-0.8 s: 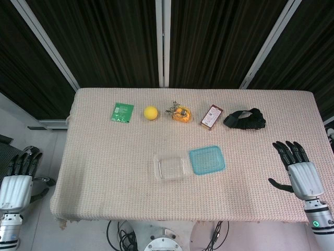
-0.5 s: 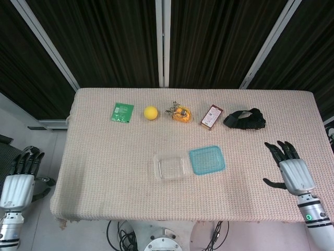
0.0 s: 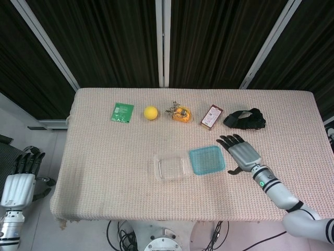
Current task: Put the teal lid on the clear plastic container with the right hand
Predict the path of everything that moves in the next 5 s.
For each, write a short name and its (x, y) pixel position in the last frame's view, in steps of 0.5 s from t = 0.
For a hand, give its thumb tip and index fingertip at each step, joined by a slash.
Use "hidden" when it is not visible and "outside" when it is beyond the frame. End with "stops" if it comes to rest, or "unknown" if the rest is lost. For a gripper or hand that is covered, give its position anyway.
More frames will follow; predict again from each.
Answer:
teal plastic lid: (207, 160) (207, 160) (207, 160) (207, 160) (210, 157) (195, 162) (180, 167) (172, 168) (171, 166) stops
right robot hand: (228, 172)/(217, 140) (211, 174)/(197, 145) (210, 175)/(195, 147) (209, 174)/(196, 148) (211, 172)/(200, 144) (199, 177)/(185, 147) (184, 182)/(170, 151) (175, 183)/(162, 153) (174, 181)/(162, 151) stops

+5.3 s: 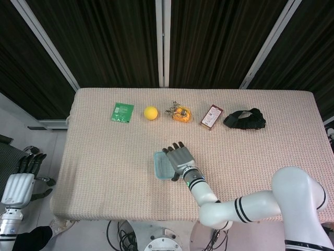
right robot hand: (172, 180)/(162, 150) (171, 180)/(161, 148) (173, 180)/(161, 148) (176, 186)/(159, 156) (174, 195)/(157, 169) (173, 199)/(155, 175) (171, 195)/(154, 171) (169, 188)/(153, 164) (165, 182)/(150, 157) (166, 183)/(151, 158) (193, 172)/(183, 138)

